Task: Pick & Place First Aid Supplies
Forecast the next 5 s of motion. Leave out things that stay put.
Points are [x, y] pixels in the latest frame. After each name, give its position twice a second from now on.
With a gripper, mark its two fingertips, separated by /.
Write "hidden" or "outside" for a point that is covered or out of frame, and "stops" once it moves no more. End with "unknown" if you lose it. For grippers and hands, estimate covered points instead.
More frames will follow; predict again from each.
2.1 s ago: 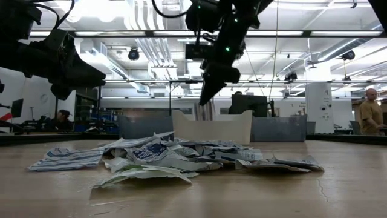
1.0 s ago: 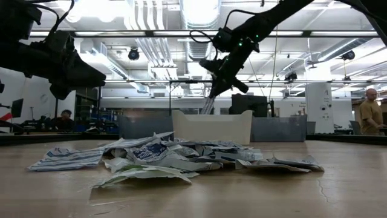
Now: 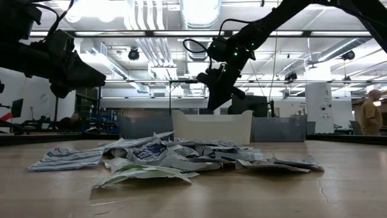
robot's left gripper: [103, 85]/[104, 81] [103, 85]/[104, 82] [103, 86]/[103, 82] [102, 87]/[103, 83] [102, 89]/[102, 86] [102, 92]/[102, 89] stops
robot's right gripper: [209, 108]/[212, 109] [205, 70]/[209, 76] [207, 37]/[205, 46] [215, 88]/[209, 92] [228, 143]/[218, 142] [224, 141]/[216, 141] [218, 141]/[216, 141] [211, 133]/[211, 133] [201, 114]/[199, 115] [196, 117]/[201, 120] [203, 123]/[210, 128]

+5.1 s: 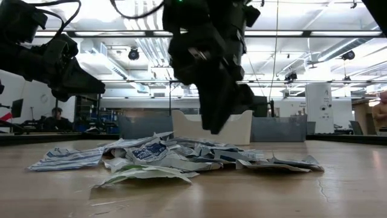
striped bandage packet: [208, 144] [209, 145] [218, 142] [226, 140] [232, 143] [233, 146] [236, 145] [239, 145] [245, 144] [250, 144] [223, 116]
white packet with barcode: [238, 155] [238, 155] [240, 153] [241, 153] [246, 154] [250, 154] [250, 154] [251, 154] [255, 154] [259, 154] [259, 154]
flat white and blue packet: [296, 163] [296, 163] [296, 163] [298, 164] [302, 165] [305, 165] [305, 165] [305, 165] [309, 166] [313, 166] [313, 166]
robot's right gripper: [209, 130]/[216, 134] [207, 138]/[214, 141] [212, 146]/[221, 150] [223, 152]/[231, 153] [242, 145]/[246, 146] [228, 128]/[234, 130] [216, 146]/[223, 147] [218, 135]/[225, 137] [231, 150]/[236, 151] [235, 154]/[235, 154] [218, 124]/[218, 124]

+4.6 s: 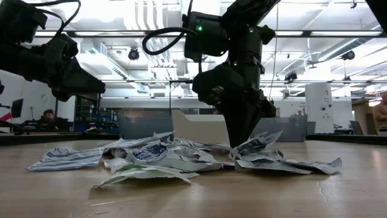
striped bandage packet: [252, 144] [216, 109] [158, 31] [171, 55] [203, 82] [206, 108] hidden hidden hidden hidden hidden
robot's left gripper: [102, 93]/[103, 90] [102, 93]/[103, 90] [102, 93]/[103, 90] [102, 93]/[103, 90] [102, 93]/[102, 90] [102, 93]/[103, 90] [102, 93]/[103, 90] [102, 93]/[103, 90] [102, 93]/[103, 90] [103, 93]/[103, 89] [106, 77]/[105, 69]
robot's right gripper: [235, 153]/[235, 153] [214, 112]/[214, 112] [169, 45]/[169, 45] [183, 61]/[183, 61] [214, 84]/[214, 84] [216, 108]/[216, 108] [216, 120]/[216, 120] [213, 119]/[213, 119] [213, 117]/[217, 118] [206, 69]/[211, 74] [197, 24]/[200, 31]

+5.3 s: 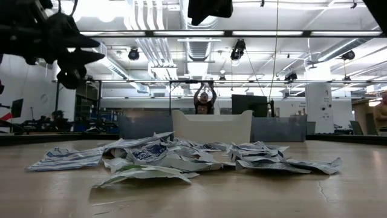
striped bandage packet: [67, 159] [67, 159] [67, 159] [67, 159] [67, 159] [67, 159] [67, 159] [67, 159] [67, 159] [68, 159] [39, 118]
robot's left gripper: [104, 60]/[100, 50] [99, 45]/[94, 35] [127, 42]/[124, 32] [136, 69]/[135, 63] [106, 78]/[106, 71] [100, 79]/[103, 72] [80, 97]/[84, 91] [79, 128]/[77, 126] [79, 161]/[76, 163] [60, 178]/[59, 179] [38, 130]/[38, 130]
robot's right gripper: [195, 20]/[197, 25] [219, 27]/[220, 28] [257, 13]/[257, 14] [297, 8]/[297, 9] [322, 20]/[322, 21] [321, 23]/[320, 24] [307, 38]/[306, 39] stops

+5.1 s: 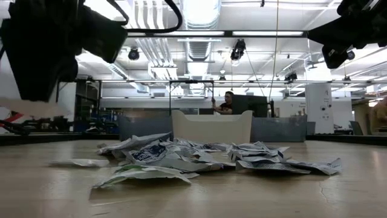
striped bandage packet: [31, 108] [182, 21] [202, 47] [213, 74] [210, 105] hidden hidden hidden hidden hidden hidden
robot's left gripper: [31, 110]/[31, 110] [175, 28]/[175, 28] [195, 48]/[195, 48] [206, 73]/[206, 73] [212, 104]/[212, 104] [202, 123]/[202, 123] [201, 123]/[201, 123] [187, 93]/[190, 93] [169, 39]/[173, 34] [140, 38]/[136, 32] [153, 85]/[145, 83]

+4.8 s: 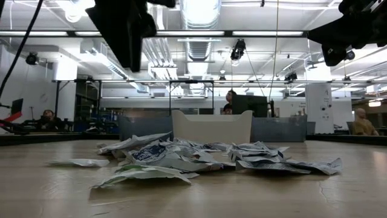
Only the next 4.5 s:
robot's left gripper: [141, 70]/[134, 67] [152, 108]/[140, 109] [150, 126]/[139, 129] [145, 138]/[133, 142] [140, 146]/[130, 149] [136, 147]/[134, 148] [142, 143]/[142, 143] [156, 125]/[156, 125] [155, 111]/[158, 106] [168, 109]/[180, 98]

